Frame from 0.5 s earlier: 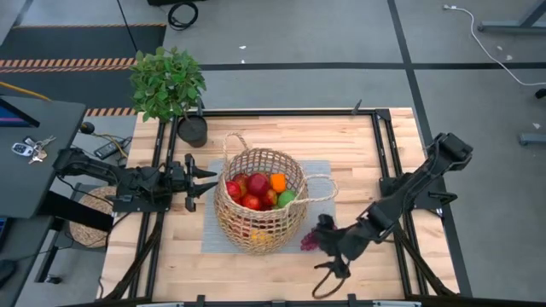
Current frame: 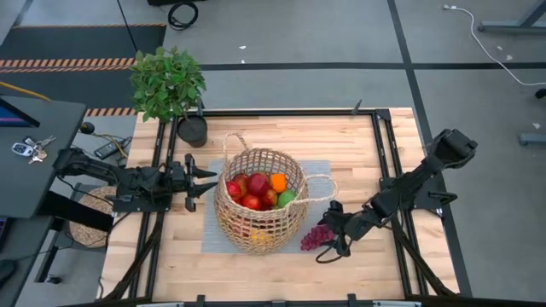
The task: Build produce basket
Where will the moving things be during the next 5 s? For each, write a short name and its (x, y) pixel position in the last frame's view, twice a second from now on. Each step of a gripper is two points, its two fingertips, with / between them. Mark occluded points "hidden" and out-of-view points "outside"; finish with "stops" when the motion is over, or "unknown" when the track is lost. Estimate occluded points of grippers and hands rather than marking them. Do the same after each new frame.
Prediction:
purple grape bunch: (317, 237) (316, 237) (314, 236) (318, 232) (323, 227) (303, 206) (271, 183) (256, 177) (257, 173) (258, 170) (259, 168)
right gripper: (317, 224)/(321, 244) (315, 226)/(317, 245) (312, 229)/(312, 246) (314, 224)/(316, 241) (316, 220)/(320, 237) (298, 197)/(300, 214) (270, 174)/(269, 189) (254, 169)/(255, 184) (266, 163)/(268, 181) (297, 158)/(299, 176) (324, 155)/(325, 173)

